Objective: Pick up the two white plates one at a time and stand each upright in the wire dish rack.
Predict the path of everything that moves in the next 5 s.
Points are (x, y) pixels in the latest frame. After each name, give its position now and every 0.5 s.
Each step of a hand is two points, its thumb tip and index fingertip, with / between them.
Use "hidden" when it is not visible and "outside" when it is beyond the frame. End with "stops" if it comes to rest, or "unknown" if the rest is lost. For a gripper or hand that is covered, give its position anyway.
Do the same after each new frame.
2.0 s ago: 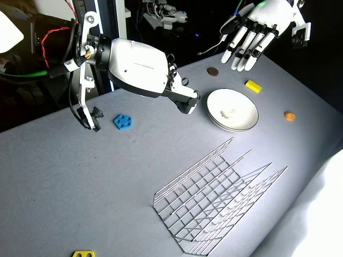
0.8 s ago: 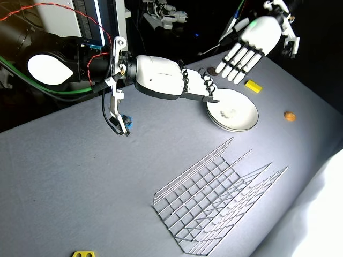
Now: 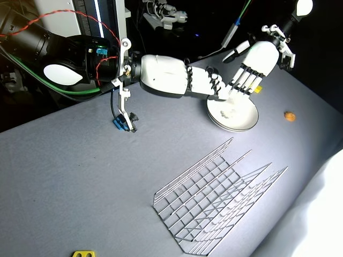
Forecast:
white plate: (233, 109) (233, 109) (231, 110) (229, 112) (228, 112) (228, 113) (227, 113) (228, 113) (229, 113) (228, 112) (223, 108)
left robot hand: (190, 90)/(223, 88) (193, 86)/(229, 84) (193, 85)/(227, 82) (193, 85)/(225, 81) (194, 94)/(229, 86) (196, 106)/(234, 94) (197, 118)/(239, 102) (203, 123)/(237, 111) (208, 124)/(234, 115) (209, 121)/(229, 113) (210, 112)/(228, 105)
right robot hand: (223, 62)/(224, 95) (223, 66)/(225, 97) (221, 68)/(224, 100) (220, 71)/(224, 103) (217, 72)/(222, 103) (214, 72)/(220, 101) (210, 73)/(218, 99) (209, 74)/(218, 100) (213, 72)/(221, 101) (223, 67)/(231, 103) (236, 61)/(248, 94)

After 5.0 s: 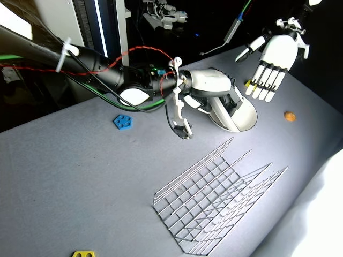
white plate: (223, 108) (219, 94) (217, 84) (215, 83) (221, 97) (228, 123) (235, 146) (240, 158) (247, 173) (249, 177) (255, 163)
left robot hand: (210, 112)/(228, 105) (207, 93)/(226, 89) (205, 76)/(225, 80) (205, 74)/(225, 79) (210, 88)/(230, 91) (214, 115)/(237, 115) (222, 135)/(247, 136) (226, 145)/(253, 148) (231, 157)/(257, 165) (232, 162)/(260, 171) (237, 150)/(266, 158)
right robot hand: (236, 61)/(248, 94) (243, 56)/(257, 89) (238, 58)/(251, 92) (239, 60)/(248, 97) (239, 62)/(247, 101) (235, 65)/(244, 103) (232, 70)/(243, 105) (231, 72)/(243, 107) stops

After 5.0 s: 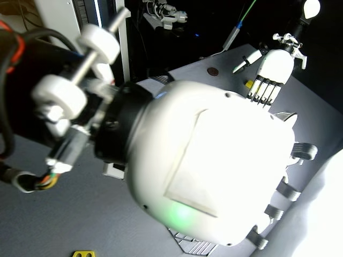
white plate: (255, 163) (247, 161) (230, 158) (229, 166) (228, 173) (222, 185) (217, 196) (215, 196) stops
left robot hand: (237, 150)/(266, 158) (229, 147)/(258, 155) (215, 145)/(244, 153) (214, 151)/(243, 162) (213, 157)/(241, 170) (214, 164)/(238, 183) (212, 174)/(235, 193) (212, 174)/(234, 193) (214, 174)/(234, 193) (215, 174)/(234, 194) (216, 172)/(235, 193)

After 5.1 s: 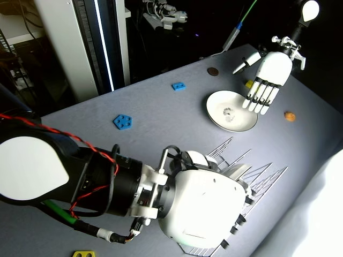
white plate: (232, 111) (232, 111) (232, 111) (232, 111) (233, 111) (237, 110) (239, 110) stops
left robot hand: (217, 172)/(235, 193) (215, 174)/(235, 194) (214, 175)/(235, 194) (215, 171)/(238, 195) (217, 169)/(241, 196) (221, 168)/(245, 200) (225, 166)/(250, 201) (232, 153)/(269, 191) (237, 127)/(296, 160) (227, 118)/(298, 129) (218, 107)/(296, 101)

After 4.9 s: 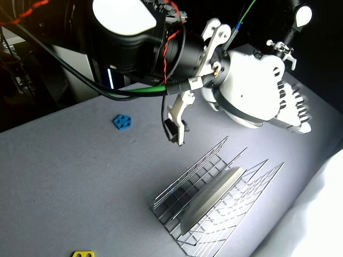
white plate: (240, 109) (240, 109) (240, 109) (240, 109) (240, 109) (240, 109) (240, 109) (240, 109) (239, 110) (234, 110) (227, 109)
left robot hand: (219, 110)/(300, 104) (213, 97)/(279, 86) (212, 95)/(272, 89) (210, 85)/(268, 77) (207, 92)/(260, 74) (211, 104)/(263, 87) (215, 116)/(262, 102) (220, 118)/(254, 110) (222, 118)/(246, 111) (219, 116)/(239, 110) (212, 112)/(233, 110)

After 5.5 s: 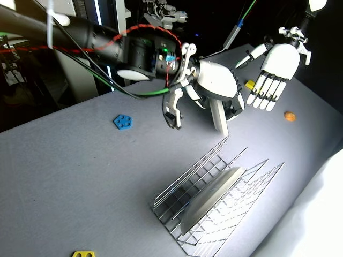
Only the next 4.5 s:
white plate: (219, 109) (218, 102) (222, 94) (234, 97) (234, 115) (229, 129) (225, 140) (220, 149) (216, 157) (214, 160)
left robot hand: (206, 108)/(227, 109) (207, 91)/(227, 99) (212, 76)/(232, 87) (220, 80)/(243, 88) (220, 99)/(245, 106) (216, 112)/(240, 121) (212, 123)/(238, 132) (210, 131)/(236, 141) (206, 139)/(232, 150) (204, 142)/(229, 153)
right robot hand: (236, 67)/(249, 104) (235, 66)/(246, 103) (234, 66)/(245, 103) (234, 66)/(245, 103) (233, 66)/(244, 103) stops

